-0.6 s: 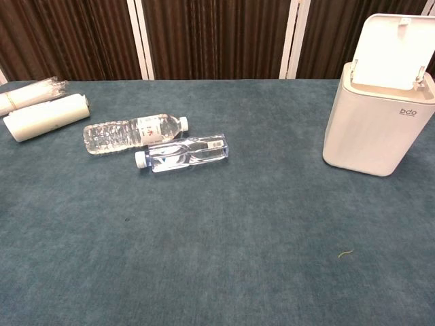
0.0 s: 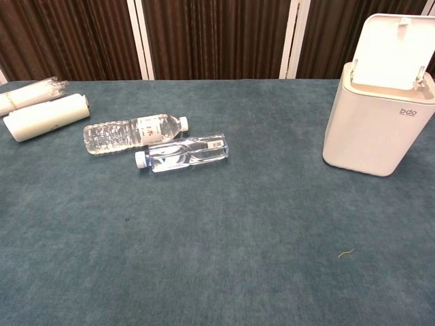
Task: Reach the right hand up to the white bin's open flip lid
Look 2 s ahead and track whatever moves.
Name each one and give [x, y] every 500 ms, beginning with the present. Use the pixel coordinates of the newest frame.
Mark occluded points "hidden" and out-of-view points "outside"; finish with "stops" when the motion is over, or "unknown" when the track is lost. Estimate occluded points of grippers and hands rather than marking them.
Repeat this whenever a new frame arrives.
white bin flip lid: [394, 52] [394, 52] [394, 52] [394, 54] [395, 63]

